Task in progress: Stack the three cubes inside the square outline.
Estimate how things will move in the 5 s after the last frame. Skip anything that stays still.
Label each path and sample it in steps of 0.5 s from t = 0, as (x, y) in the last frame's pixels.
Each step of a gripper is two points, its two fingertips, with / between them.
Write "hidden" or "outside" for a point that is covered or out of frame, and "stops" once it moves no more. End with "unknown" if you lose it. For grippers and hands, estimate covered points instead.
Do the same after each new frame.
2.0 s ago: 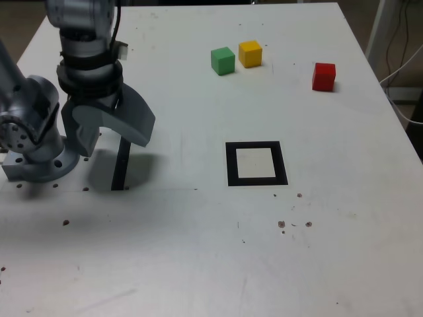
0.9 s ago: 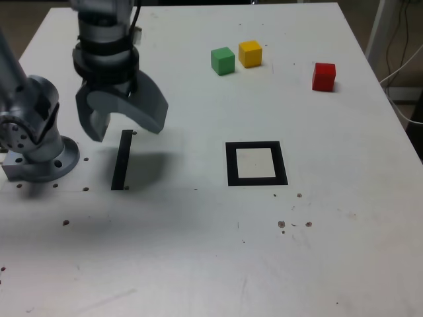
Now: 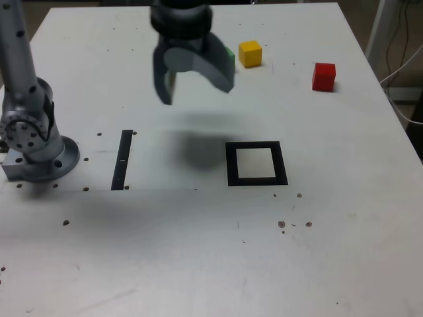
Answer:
red cube: (324, 77) (324, 77) (324, 77) (324, 77) (324, 77) (324, 77) (322, 77) (316, 76) (310, 72) (297, 69) (282, 66)
gripper: (225, 106)/(169, 98) (274, 86)/(220, 78) (314, 74)/(262, 67) (335, 71)/(284, 65) (350, 72)/(300, 68) (349, 84)/(304, 80) (330, 83)/(307, 81) (326, 83)/(308, 82) (323, 83)/(305, 81) (312, 68)/(294, 66) (296, 66)/(276, 64)

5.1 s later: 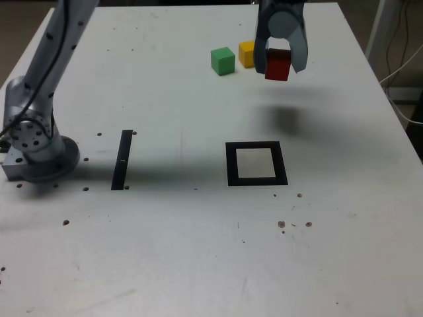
red cube: (278, 65) (269, 85) (261, 106) (255, 126) (255, 142) (256, 153) (256, 154) (257, 156) stops
gripper: (292, 72)/(271, 70) (279, 90)/(257, 89) (270, 114)/(248, 113) (269, 132)/(247, 131) (268, 151)/(246, 149) (269, 159)/(247, 157) (298, 164)/(241, 159) (287, 152)/(232, 147) (281, 113)/(228, 110) (284, 75)/(234, 74) (290, 47)/(243, 48)

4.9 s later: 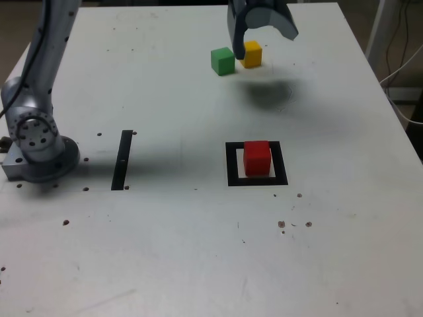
yellow cube: (251, 54) (251, 54) (251, 54) (251, 54) (251, 54) (251, 54) (251, 54) (250, 53) (253, 46) (246, 44) (240, 67)
gripper: (291, 52)/(243, 53) (290, 40)/(245, 42) (287, 43)/(244, 45) (283, 51)/(241, 52) (281, 57)/(242, 58) (259, 61)/(243, 61) (256, 63)/(245, 63) (257, 63)/(246, 63) (259, 56)/(247, 56) (255, 54)/(241, 54) (250, 77)/(234, 77)

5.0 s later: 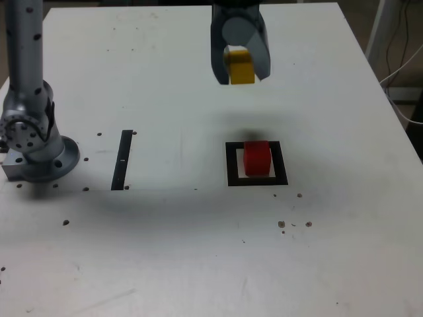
yellow cube: (240, 67) (243, 98) (252, 121) (257, 133) (258, 140) stops
gripper: (250, 77)/(234, 77) (252, 109)/(236, 108) (261, 136)/(244, 135) (264, 146)/(248, 145) (280, 155)/(249, 153) (304, 156)/(243, 151) (283, 113)/(225, 111) (261, 71)/(210, 70) (249, 61)/(202, 57) (247, 61)/(206, 56) (240, 71)/(209, 67)

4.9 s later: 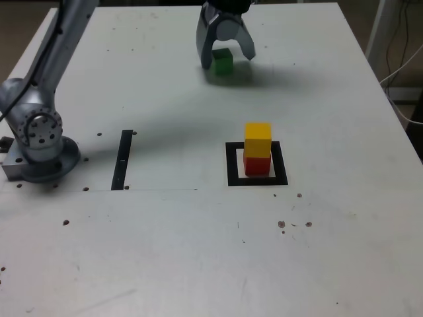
green cube: (222, 61) (222, 61) (221, 63) (224, 54) (229, 52) (237, 65) (245, 91) (252, 111) (259, 118) (264, 120) (266, 121)
gripper: (243, 69)/(208, 63) (223, 72)/(211, 70) (222, 72)/(212, 71) (227, 66)/(215, 64) (233, 64)/(219, 62) (243, 79)/(228, 77) (247, 106)/(231, 103) (257, 126)/(241, 122) (269, 137)/(244, 129) (304, 143)/(243, 126) (300, 135)/(238, 118)

